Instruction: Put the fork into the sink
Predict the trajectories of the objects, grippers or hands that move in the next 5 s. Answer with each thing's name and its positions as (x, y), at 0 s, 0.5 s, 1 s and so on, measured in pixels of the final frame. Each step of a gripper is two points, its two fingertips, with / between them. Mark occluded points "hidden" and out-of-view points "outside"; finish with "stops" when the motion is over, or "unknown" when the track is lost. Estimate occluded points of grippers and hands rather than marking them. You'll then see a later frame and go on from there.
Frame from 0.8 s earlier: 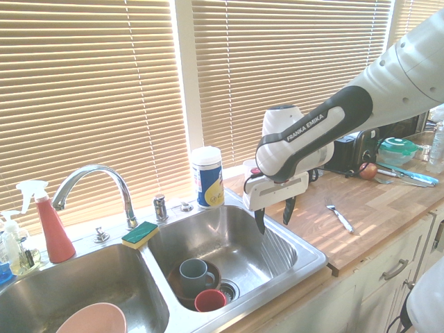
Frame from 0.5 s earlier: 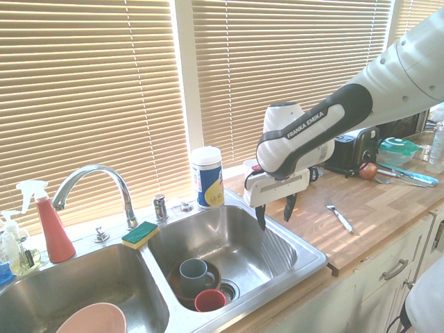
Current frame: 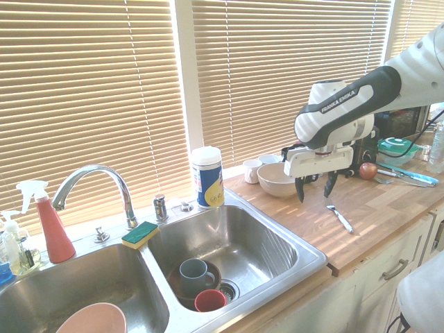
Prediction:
silver fork: (339, 215) (339, 215) (339, 215) (339, 215) (339, 215) (337, 215) (317, 192) (280, 171) (226, 209) (227, 240) (226, 260)
robot gripper: (302, 203)/(326, 198) (325, 212)/(349, 209) (334, 222)/(357, 219) (335, 226)/(353, 223) (340, 225)/(350, 224) (342, 224)/(348, 223) (323, 200)/(328, 199) (286, 178)/(291, 177) (232, 218)/(238, 216) (231, 248)/(237, 245) (229, 268)/(234, 265)

